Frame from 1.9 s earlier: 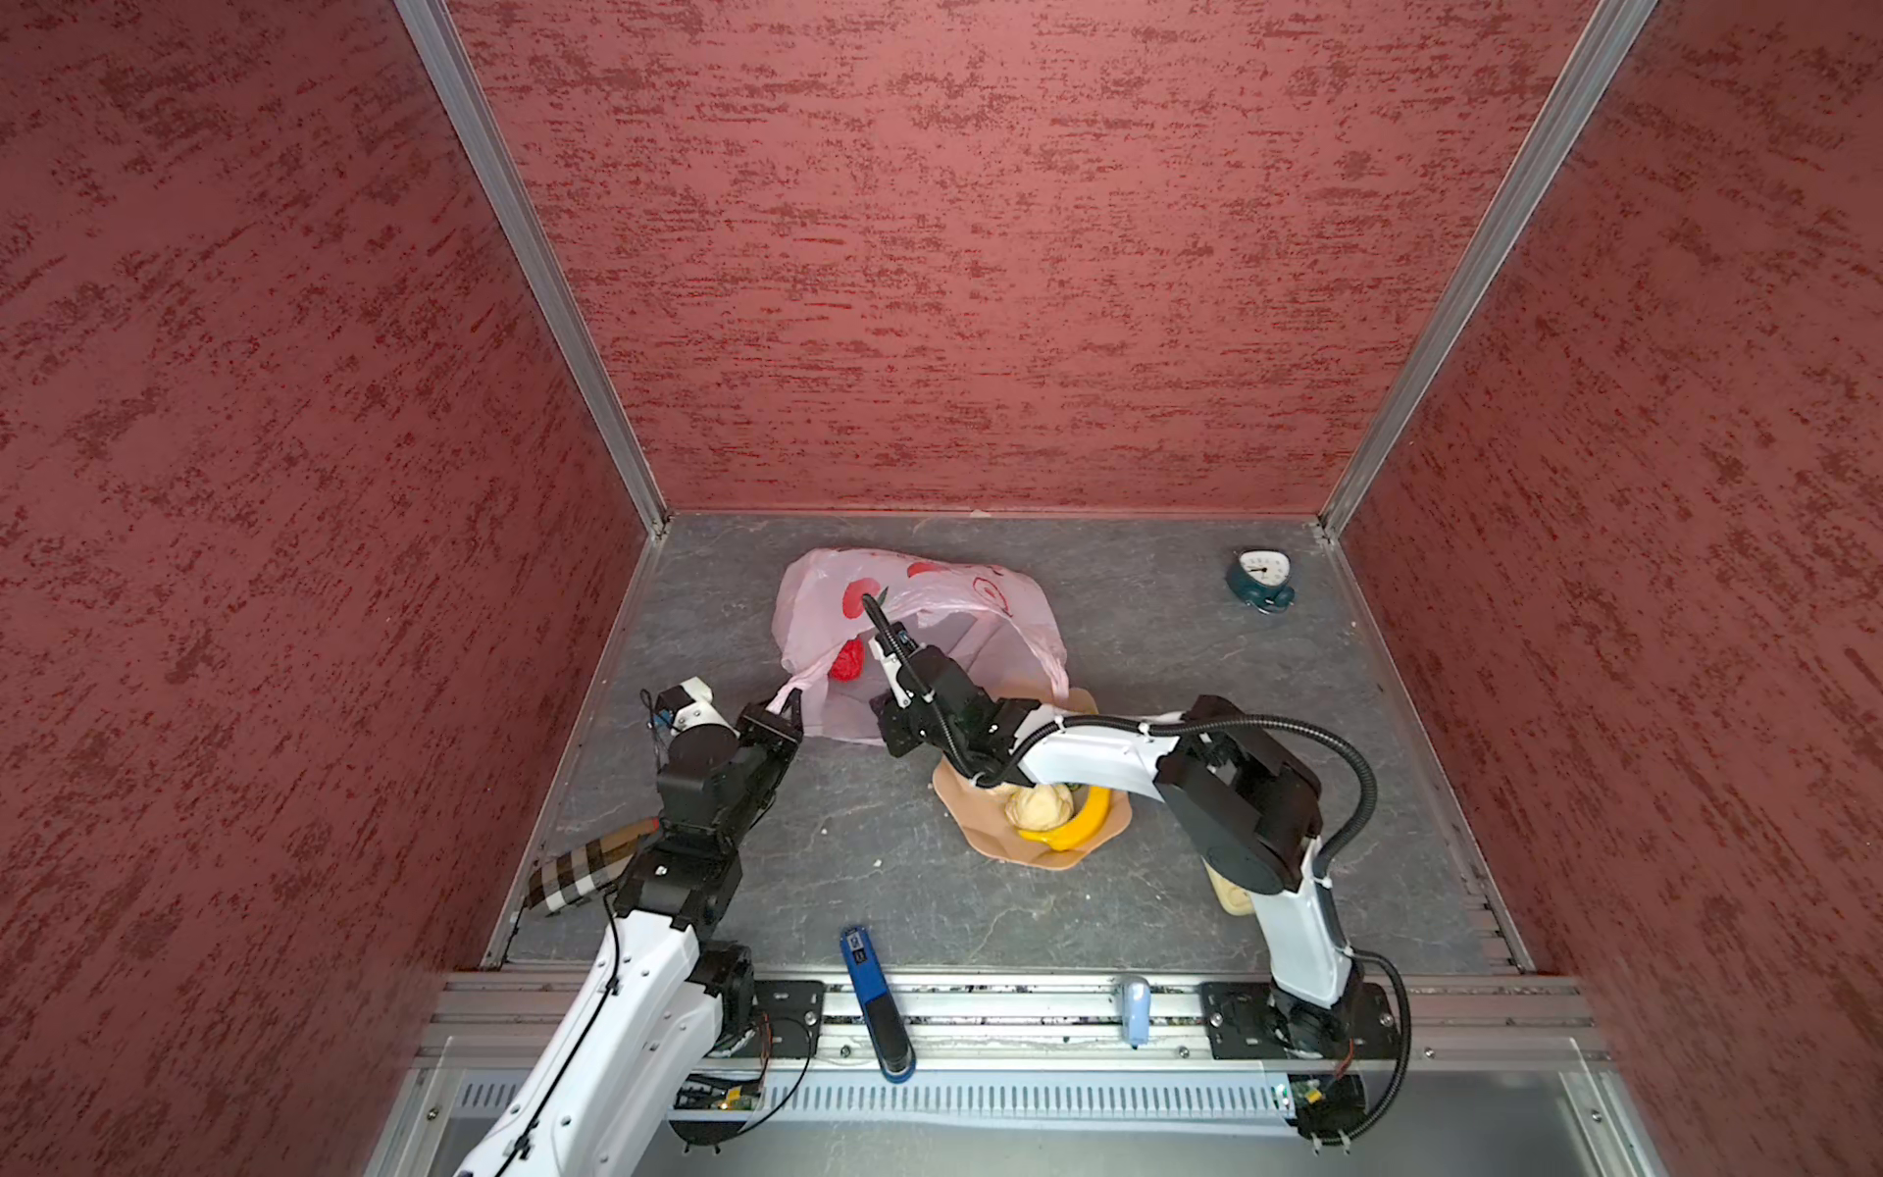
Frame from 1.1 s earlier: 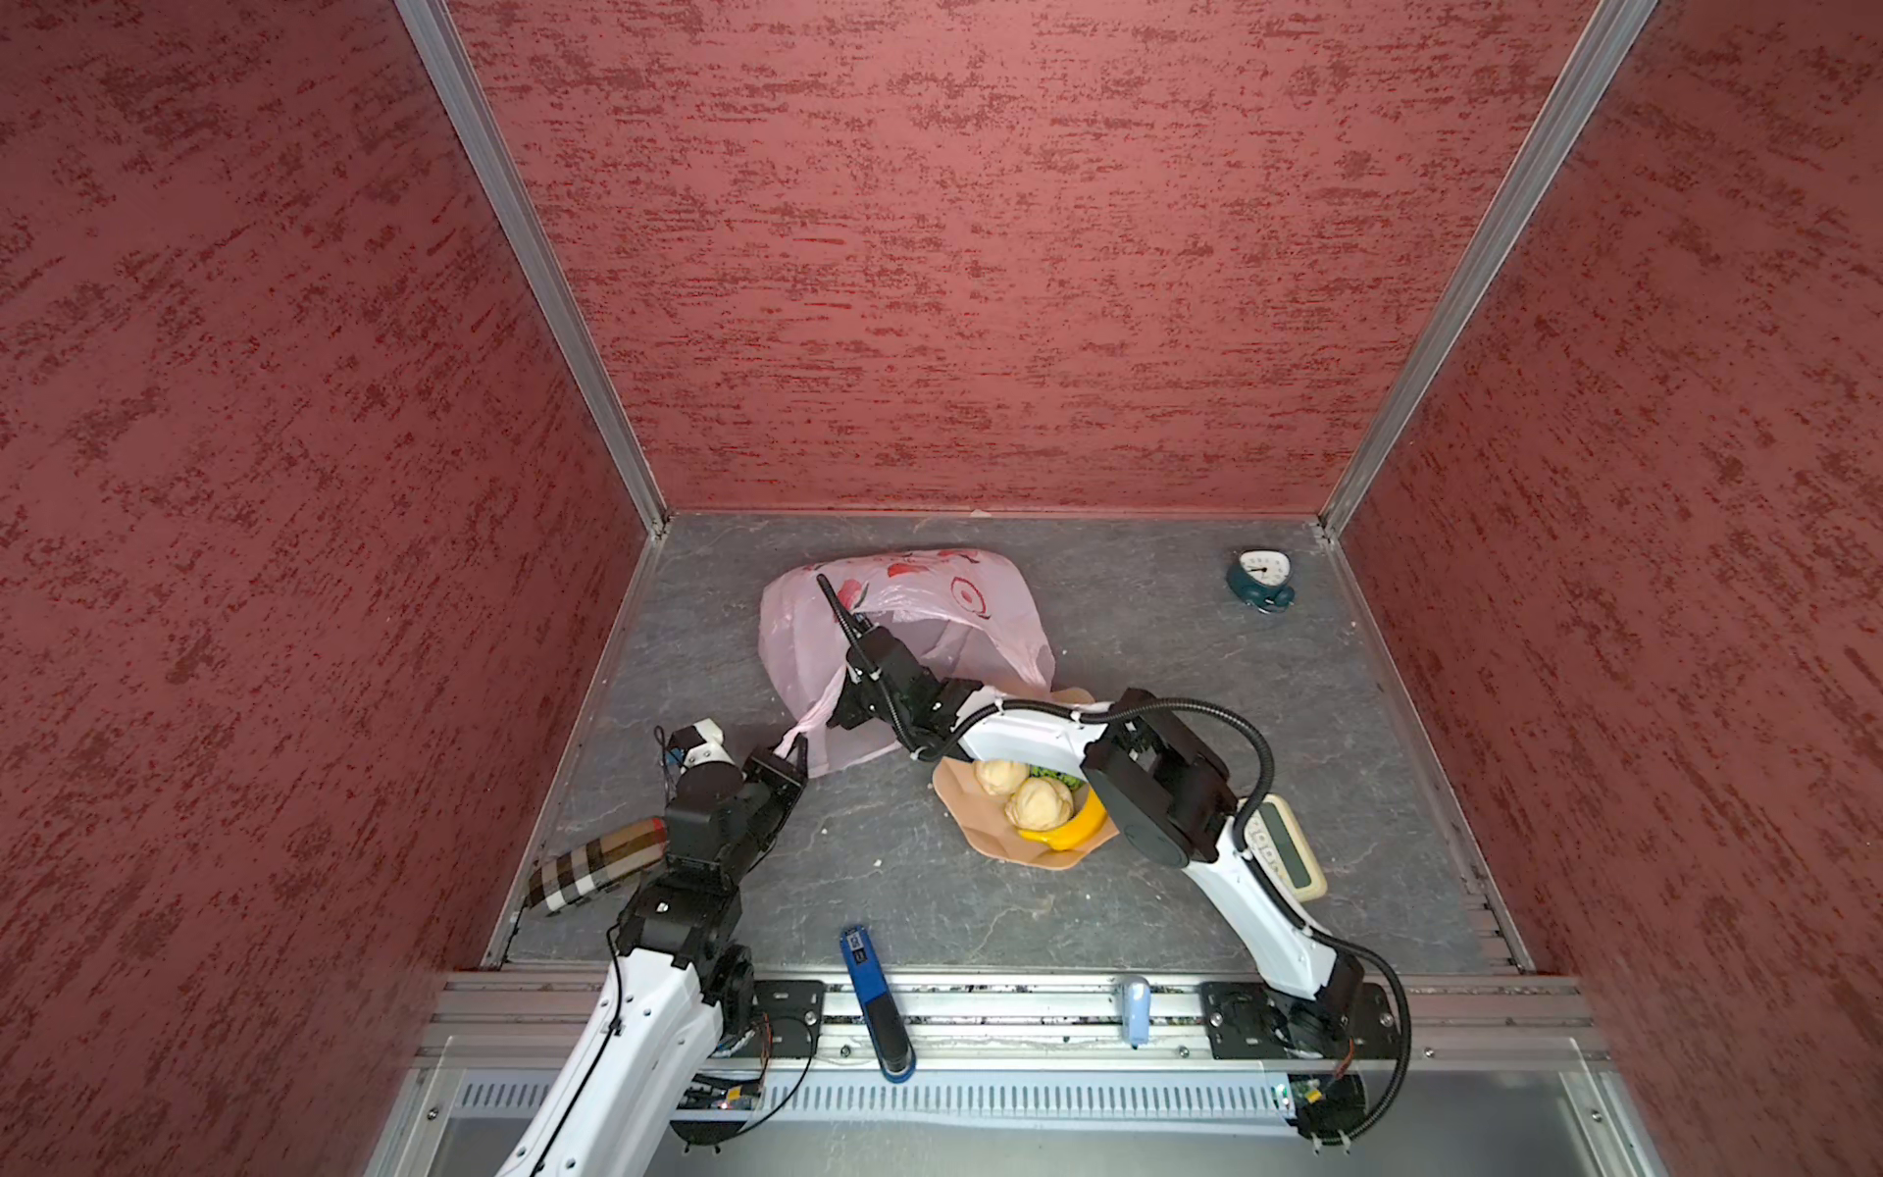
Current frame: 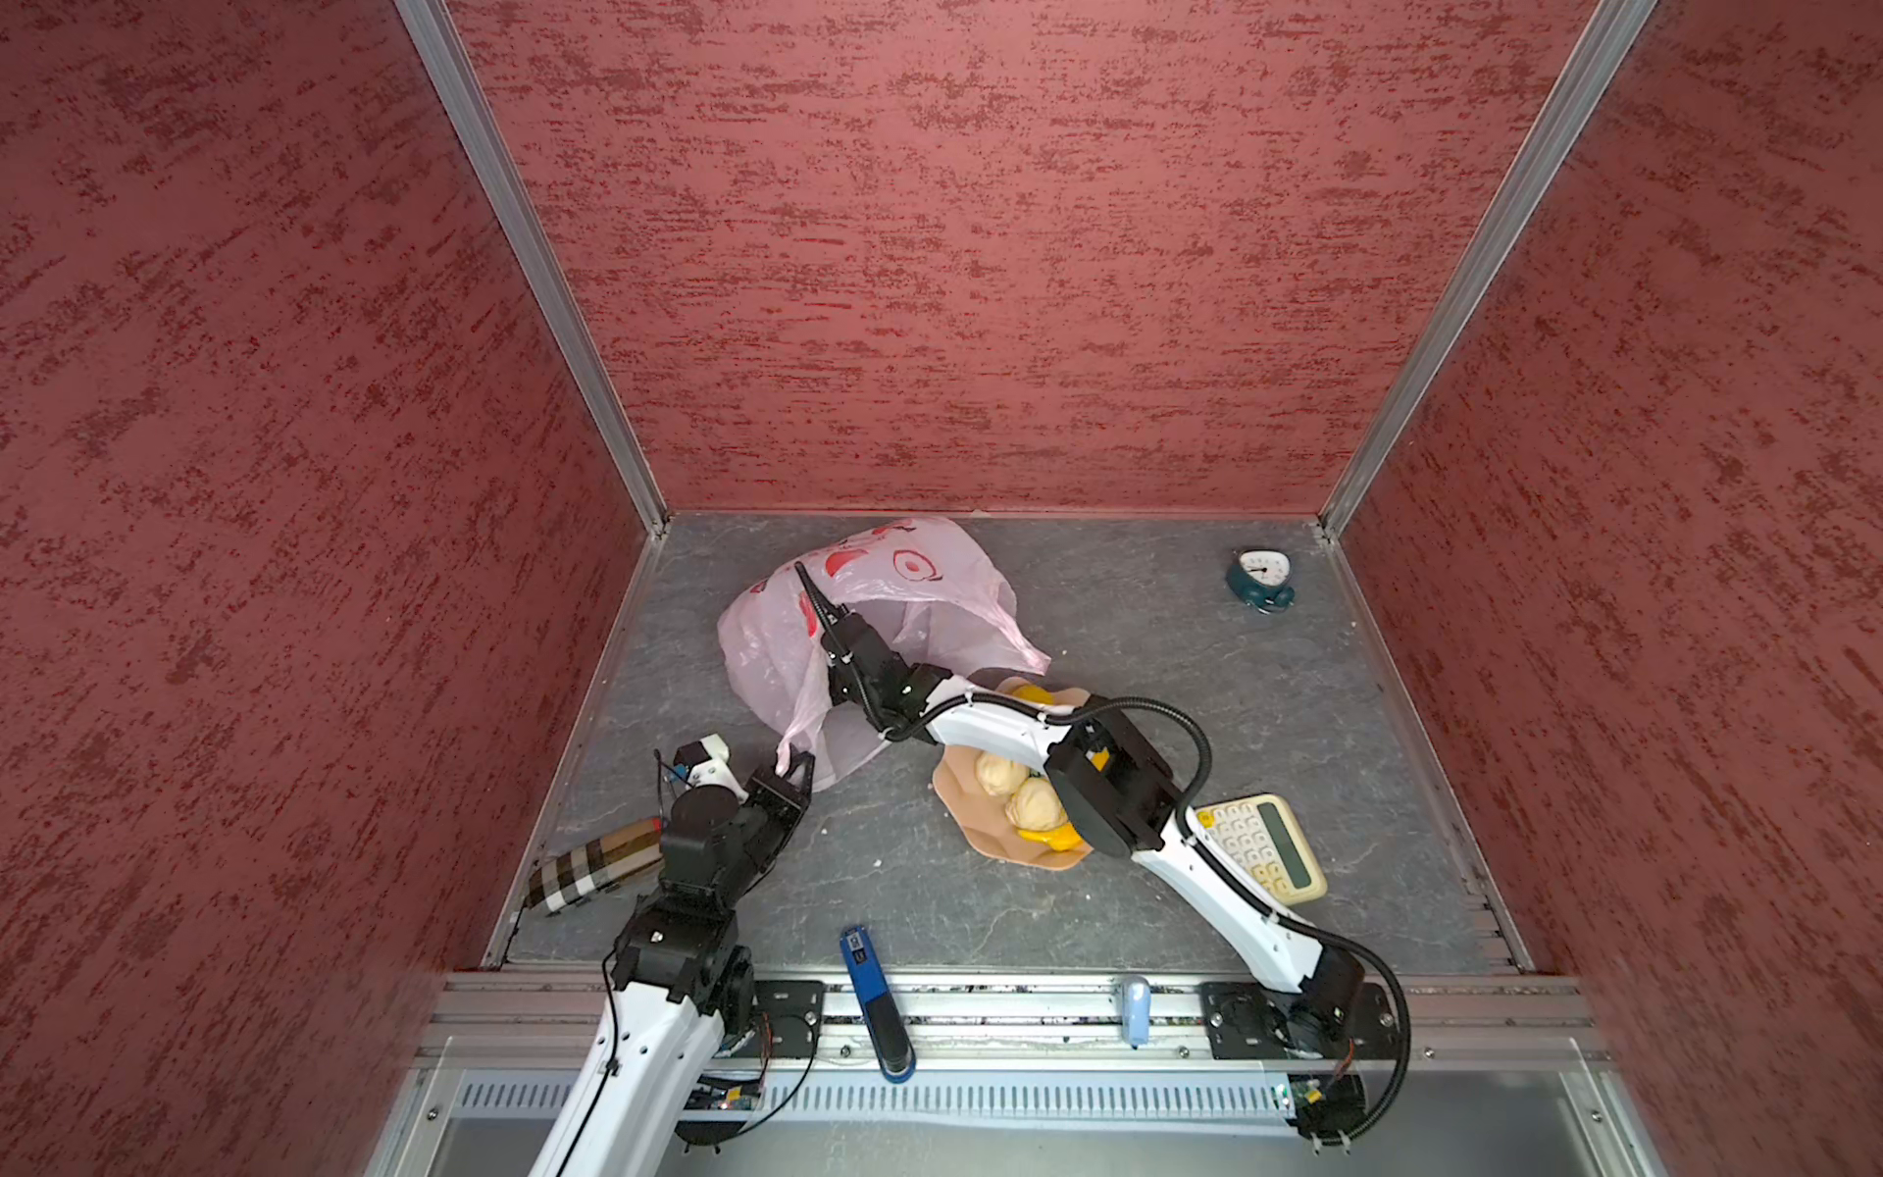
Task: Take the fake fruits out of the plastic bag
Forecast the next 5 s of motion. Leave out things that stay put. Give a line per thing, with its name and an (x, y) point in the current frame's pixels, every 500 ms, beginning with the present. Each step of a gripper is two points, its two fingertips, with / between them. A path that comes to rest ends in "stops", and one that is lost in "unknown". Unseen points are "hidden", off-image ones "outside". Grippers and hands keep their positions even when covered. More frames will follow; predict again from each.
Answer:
pink plastic bag: (874, 633) (877, 641) (891, 641) (897, 612) (916, 566) (933, 542) (940, 540) (940, 546) (941, 554) (946, 559) (920, 575)
red fake fruit: hidden hidden (868, 650) (894, 686) (941, 700) (968, 722) (976, 736) stops
robot's left gripper: (809, 762)/(812, 757) (809, 765)/(812, 760) (808, 744)/(811, 739) (808, 681)/(812, 676) (822, 606)/(825, 601) (846, 575)/(851, 569) (867, 578)/(874, 571) (866, 578)/(881, 563) (858, 583)/(884, 561) (849, 558)/(887, 530) (875, 588)/(906, 545)
robot's right gripper: (801, 663)/(836, 648) (816, 665)/(845, 653) (845, 674)/(873, 659) (889, 705)/(917, 687) (940, 709)/(970, 691) (964, 743)/(994, 725) (967, 759)/(997, 743) (970, 762)/(1000, 746) (967, 762)/(1013, 739) (968, 722)/(1023, 698) (995, 682)/(1056, 660)

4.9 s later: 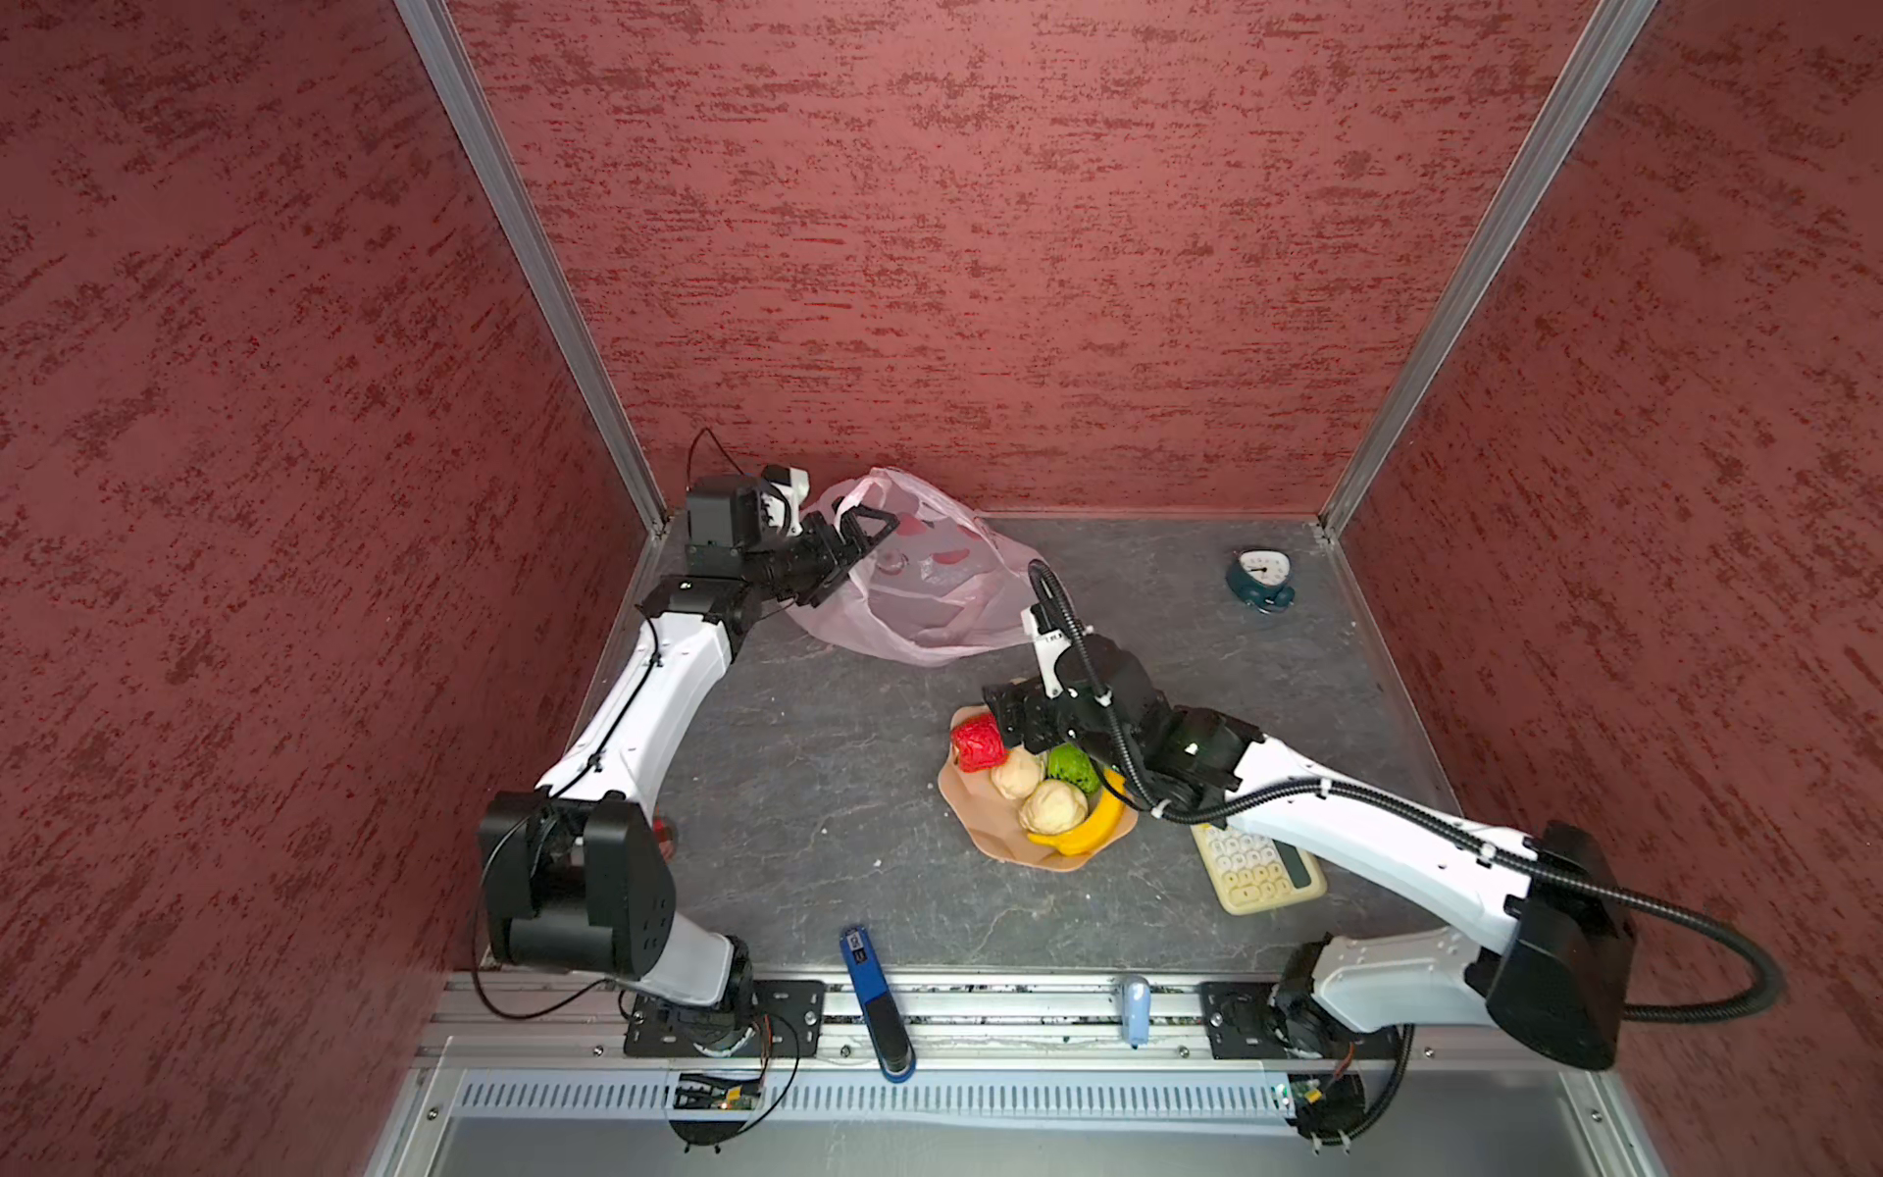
pink plastic bag: (918, 571) (930, 590) (941, 609) (949, 624) stops
robot's left gripper: (860, 560)/(895, 522) (858, 643)/(907, 605) (844, 702)/(891, 660) (832, 742)/(889, 704) (798, 746)/(864, 709) (812, 742)/(879, 711) (822, 751)/(889, 722) (833, 749)/(900, 727) (788, 707)/(854, 677) (742, 658)/(803, 619) (726, 679)/(787, 638)
robot's right gripper: (986, 693)/(1045, 670) (1047, 648)/(1106, 640) (1071, 640)/(1130, 636) (1077, 649)/(1136, 641) (1031, 639)/(1066, 629) (937, 682)/(963, 672) (882, 657)/(907, 647) (848, 638)/(873, 628) (907, 655)/(938, 638) (1107, 611)/(1158, 609) (1144, 667)/(1191, 669)

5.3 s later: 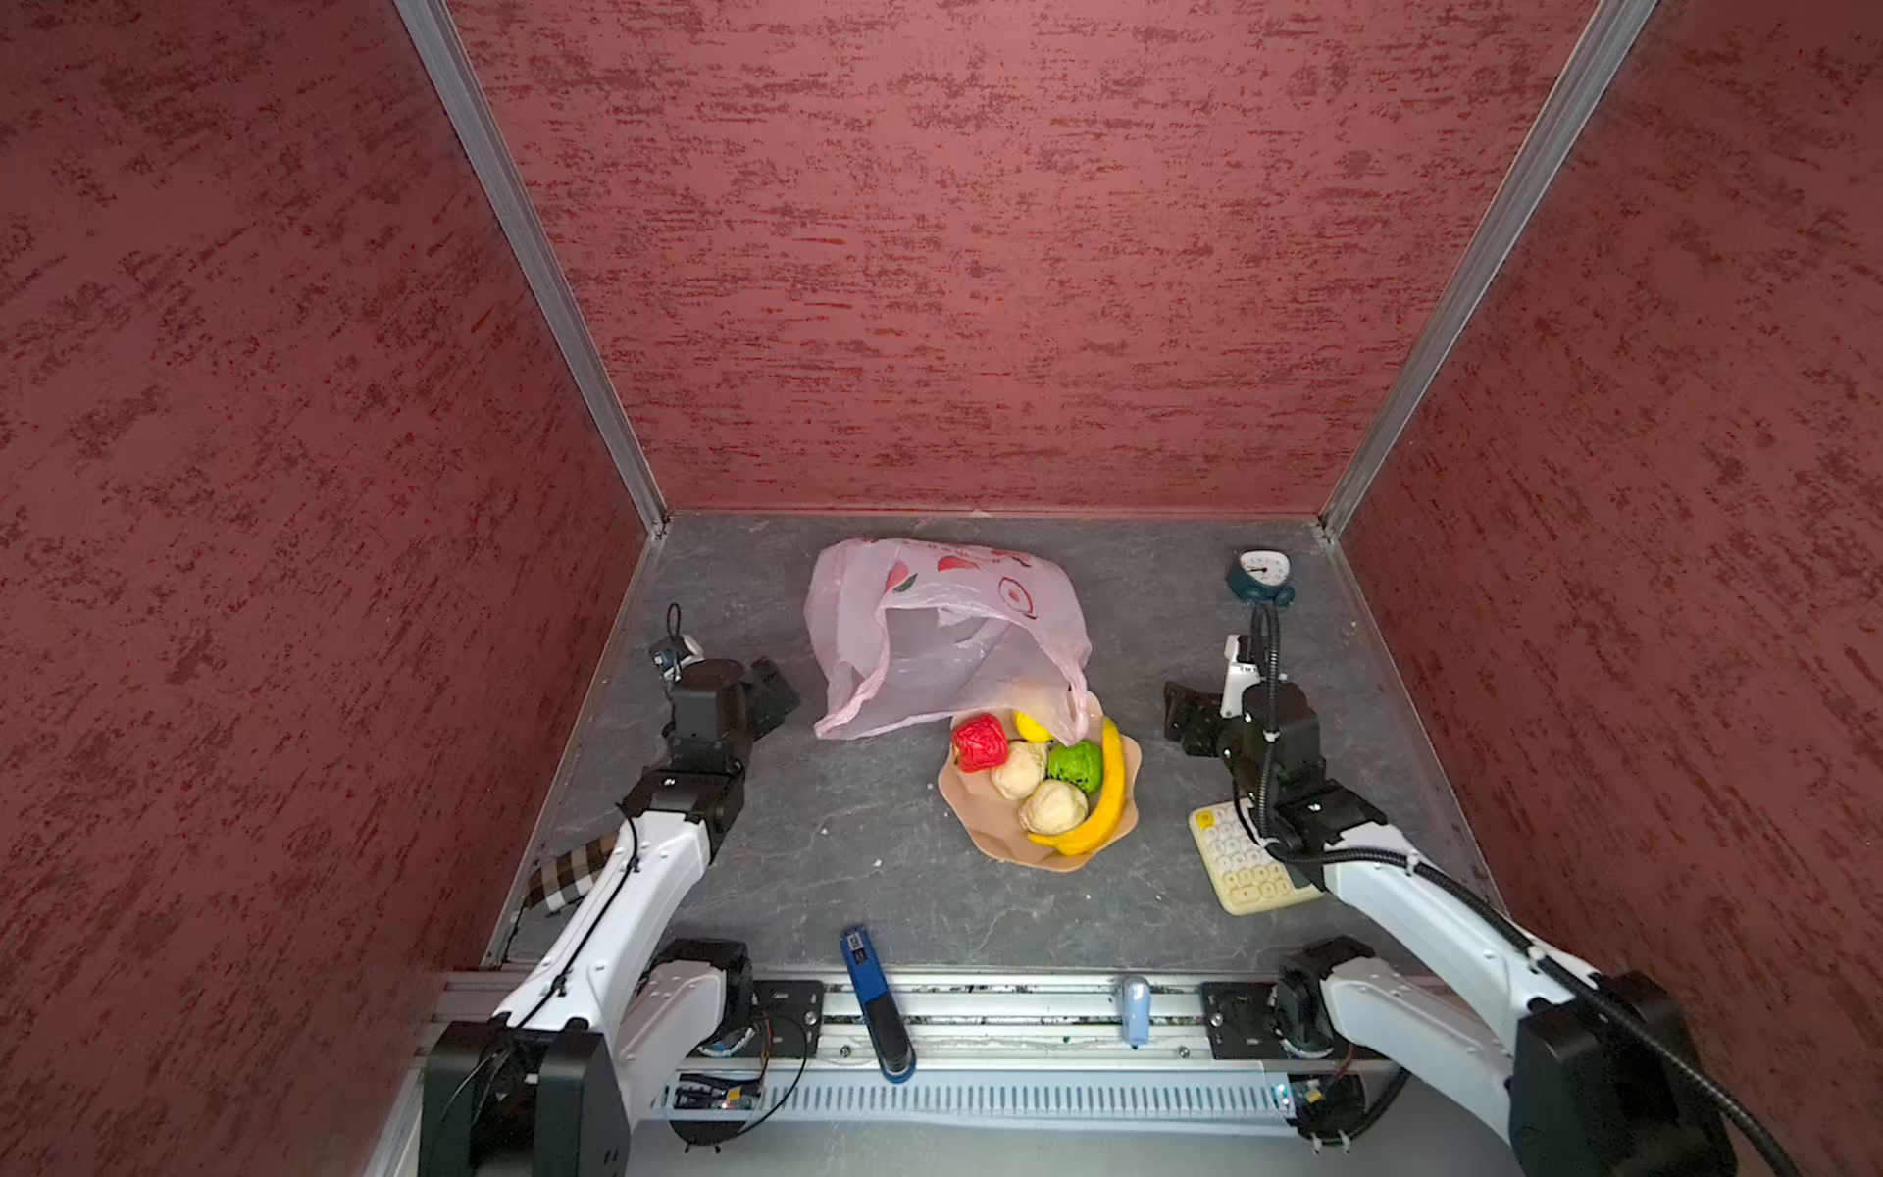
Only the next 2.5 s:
robot's left gripper: (710, 707)/(772, 665) (685, 691)/(755, 656) (694, 681)/(764, 657) (699, 661)/(769, 642) (720, 665)/(789, 654) (721, 656)/(790, 646)
robot's right gripper: (1166, 688)/(1227, 691) (1220, 665)/(1296, 681) (1257, 673)/(1333, 698) (1267, 661)/(1342, 687) (1244, 663)/(1316, 682) (1241, 653)/(1313, 671)

